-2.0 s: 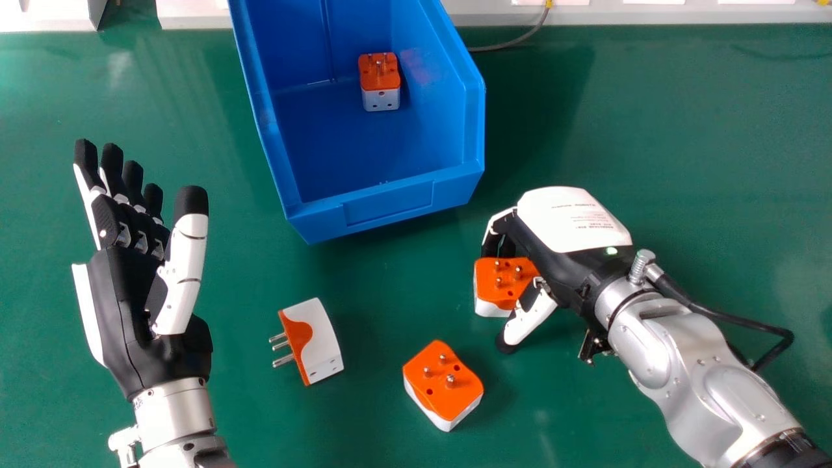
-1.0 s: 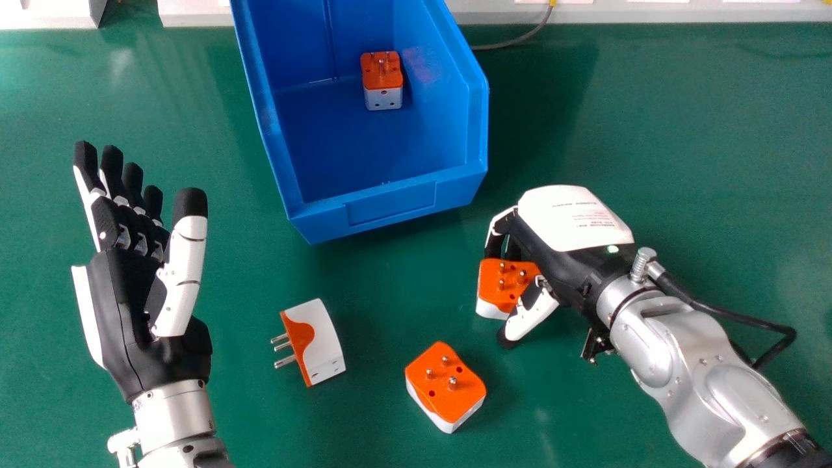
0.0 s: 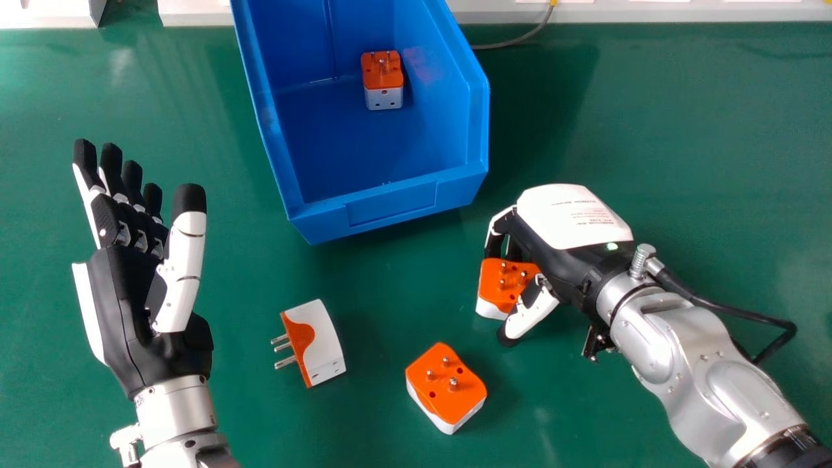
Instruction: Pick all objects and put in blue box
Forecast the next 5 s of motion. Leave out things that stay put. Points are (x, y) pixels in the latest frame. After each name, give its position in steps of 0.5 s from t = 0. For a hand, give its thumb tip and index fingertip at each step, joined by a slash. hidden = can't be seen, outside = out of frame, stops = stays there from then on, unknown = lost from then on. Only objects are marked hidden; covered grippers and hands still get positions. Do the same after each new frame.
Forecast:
orange and white plug adapter: (508, 289) (510, 287) (525, 253) (537, 221) (522, 190) (458, 121) (383, 83) (406, 88) (419, 90) (395, 97) (392, 119)
right robot hand: (507, 337)/(493, 257) (508, 335)/(494, 256) (518, 299)/(507, 221) (524, 265)/(516, 187) (508, 238)/(499, 151) (449, 174)/(431, 80) (388, 133)/(348, 44) (419, 126)/(383, 53) (443, 124)/(397, 49) (431, 134)/(377, 23) (401, 166)/(366, 5)

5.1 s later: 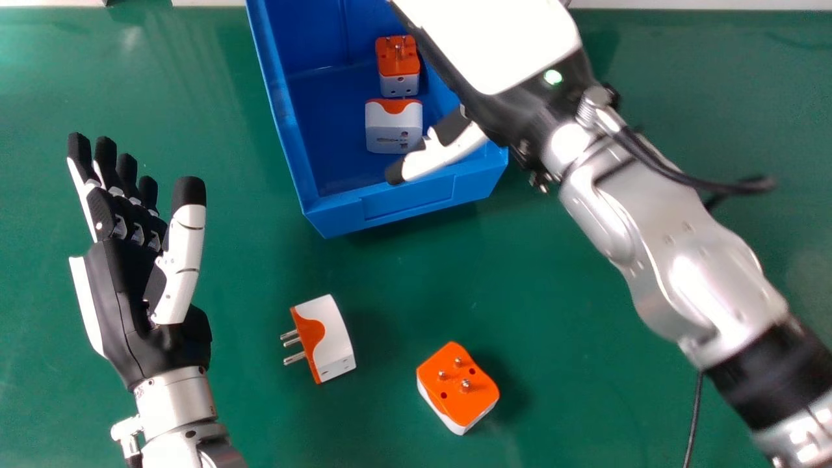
orange and white plug adapter: (455, 387) (455, 387) (455, 387) (455, 387) (455, 387) (453, 384) (452, 373) (451, 368) (450, 374) stops
right robot hand: (391, 175)/(364, 0) (416, 272)/(416, 90) (438, 366)/(462, 178) (417, 419)/(432, 229) (411, 451)/(417, 265) (426, 456)/(424, 282) (430, 442)/(428, 288) (425, 420)/(419, 311) (419, 415)/(411, 317) (414, 410)/(403, 323) (410, 402)/(399, 320)

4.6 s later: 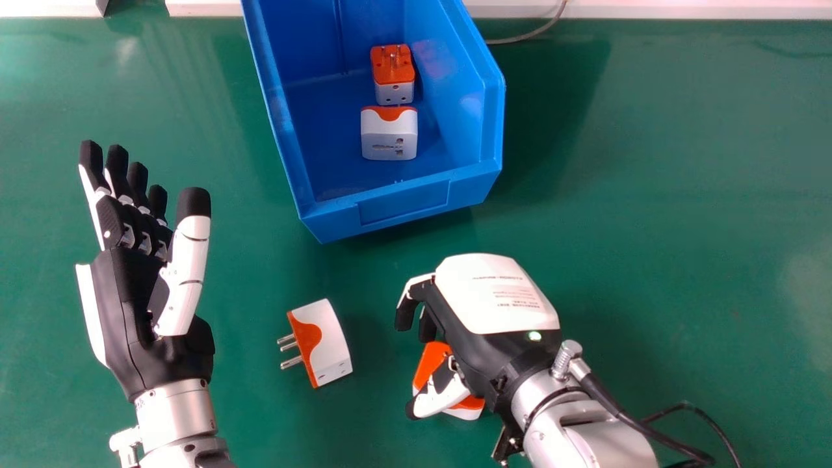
orange and white plug adapter: (450, 380) (450, 380) (451, 380) (451, 380) (451, 380) (448, 385) (433, 405) stops
right robot hand: (413, 409)/(402, 324) (410, 400)/(399, 320) (406, 391)/(397, 316) (411, 375)/(405, 302) (448, 389)/(437, 318) (464, 413)/(447, 323) (442, 444)/(434, 285) (435, 458)/(424, 285) (430, 467)/(415, 295) (430, 464)/(411, 316) (430, 460)/(408, 337)

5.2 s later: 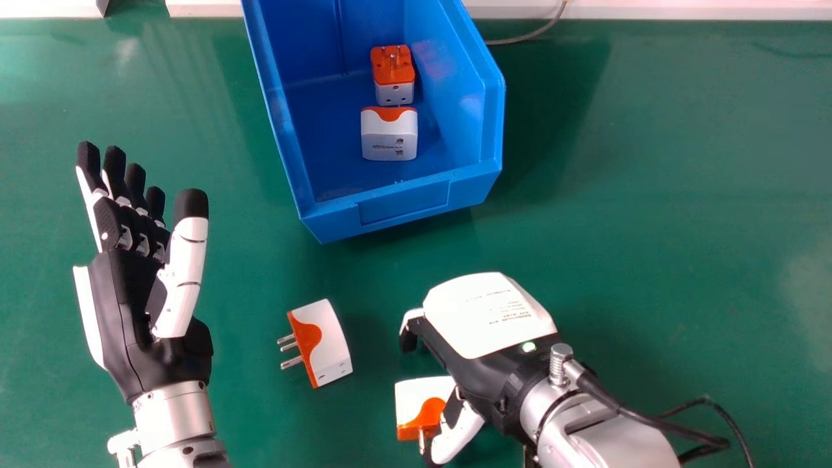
orange and white plug adapter: (432, 411) (433, 403) (435, 404) (434, 403) (431, 378) (427, 353) (424, 328) (437, 254) (437, 151) (421, 85) (405, 96)
left robot hand: (191, 195)/(87, 147) (192, 194)/(88, 146) (194, 192)/(88, 146) (192, 192)/(88, 146) (192, 193)/(88, 146) (192, 194)/(88, 146) (192, 195)/(87, 147) (193, 196)/(88, 149) (192, 191)/(87, 145) (190, 178)/(83, 134) (189, 171)/(79, 128)
right robot hand: (430, 459)/(407, 346) (433, 455)/(404, 368) (428, 452)/(403, 373) (424, 452)/(399, 369) (418, 428)/(397, 342) (412, 403)/(396, 315) (406, 378)/(394, 289) (413, 307)/(413, 213) (409, 205)/(412, 104) (400, 134)/(396, 43) (390, 140)/(379, 58)

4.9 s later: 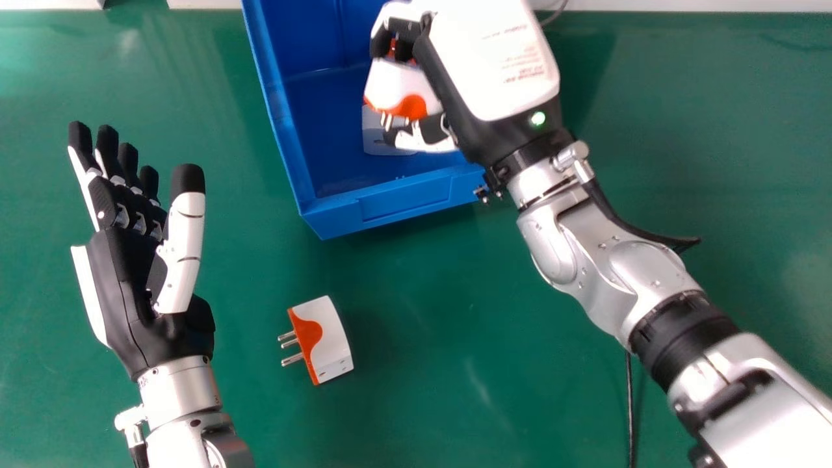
orange and white plug adapter: (389, 131) (389, 131) (389, 131) (390, 126) (393, 117) stops
orange and white plug adapter: (406, 91) (403, 116) (402, 130) (393, 140) (372, 157) (352, 158) (345, 159) stops
left robot hand: (189, 170)/(79, 127) (189, 173)/(78, 129) (189, 174)/(77, 130) (189, 174)/(78, 130) (188, 177)/(77, 133) (185, 183)/(77, 141) stops
right robot hand: (390, 135)/(380, 52) (392, 160)/(375, 83) (394, 173)/(372, 100) (394, 163)/(362, 74) (395, 170)/(366, 37) (402, 216)/(410, 34) (409, 275)/(419, 77) (416, 344)/(404, 150) (424, 412)/(389, 224) (384, 434)/(348, 264) (365, 438)/(324, 279)

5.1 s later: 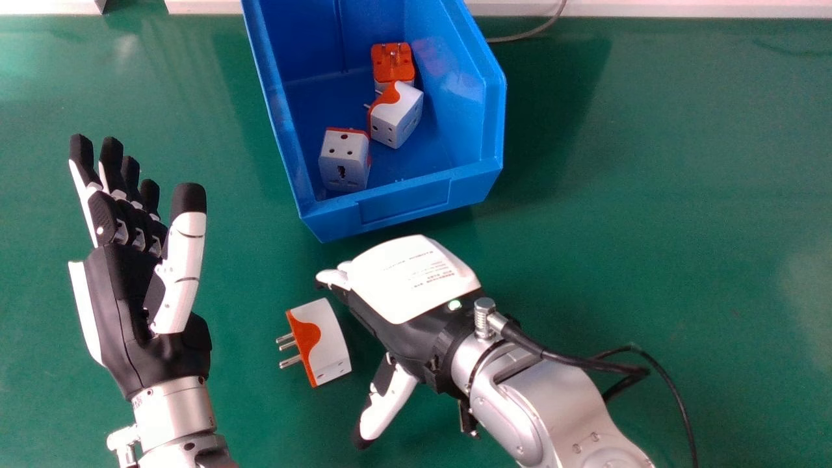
orange and white plug adapter: (318, 342) (318, 342) (318, 342) (318, 342) (318, 342) (318, 347) (318, 355) (318, 361) (332, 327) (374, 275) (393, 191)
right robot hand: (363, 438)/(320, 281) (346, 433)/(289, 278) (340, 433)/(269, 285) (346, 436)/(267, 308) (336, 403)/(280, 302) (327, 392)/(283, 305) (323, 399)/(285, 314) (320, 406)/(285, 320) (332, 374)/(302, 285) (365, 322)/(350, 227) (378, 244)/(376, 139)

